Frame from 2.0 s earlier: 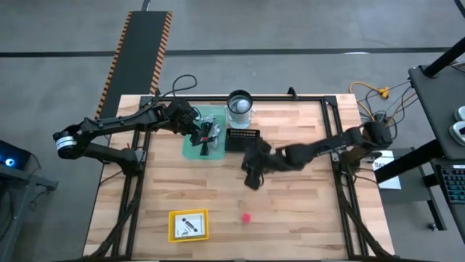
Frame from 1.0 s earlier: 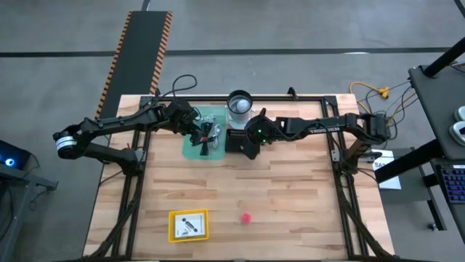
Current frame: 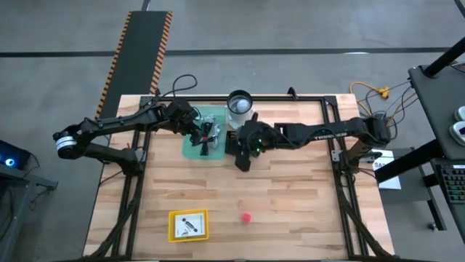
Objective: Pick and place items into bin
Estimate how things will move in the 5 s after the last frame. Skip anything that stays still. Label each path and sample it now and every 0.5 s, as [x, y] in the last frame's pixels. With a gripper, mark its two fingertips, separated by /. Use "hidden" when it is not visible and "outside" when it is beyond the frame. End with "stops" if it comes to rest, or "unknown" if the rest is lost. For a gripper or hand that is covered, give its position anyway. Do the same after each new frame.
red charger plug: [246, 218] [246, 218] [246, 218] [246, 218] [246, 218] hidden hidden [246, 139] [247, 138] hidden hidden
robot's left gripper: [199, 127]/[206, 133] [199, 127]/[206, 133] [199, 127]/[206, 133] [199, 127]/[205, 133] [199, 127]/[205, 133] [200, 127]/[205, 133] [200, 127]/[205, 133] [200, 127]/[205, 133] [199, 127]/[205, 133] [203, 110]/[208, 119] [189, 115]/[189, 122]
robot's right gripper: [228, 152]/[230, 145] [240, 207]/[237, 198] [243, 221]/[241, 210] [246, 227]/[244, 212] [246, 225]/[245, 214] [248, 221]/[247, 214] [249, 185]/[251, 179] [245, 145]/[248, 140] [245, 144]/[249, 136] [237, 137]/[240, 129] [230, 139]/[229, 134]

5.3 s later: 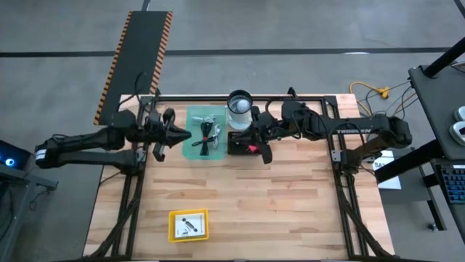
robot's left gripper: [191, 132]/[191, 132] [185, 143]/[185, 143] [177, 145]/[177, 145] [174, 151]/[174, 151] [176, 159]/[176, 159] [182, 156]/[182, 156] stops
robot's right gripper: [234, 140]/[234, 139] [236, 132]/[236, 132] [242, 137]/[242, 137] [262, 150]/[262, 150] [286, 151]/[286, 151] [293, 149]/[293, 149] [294, 154]/[294, 154] stops

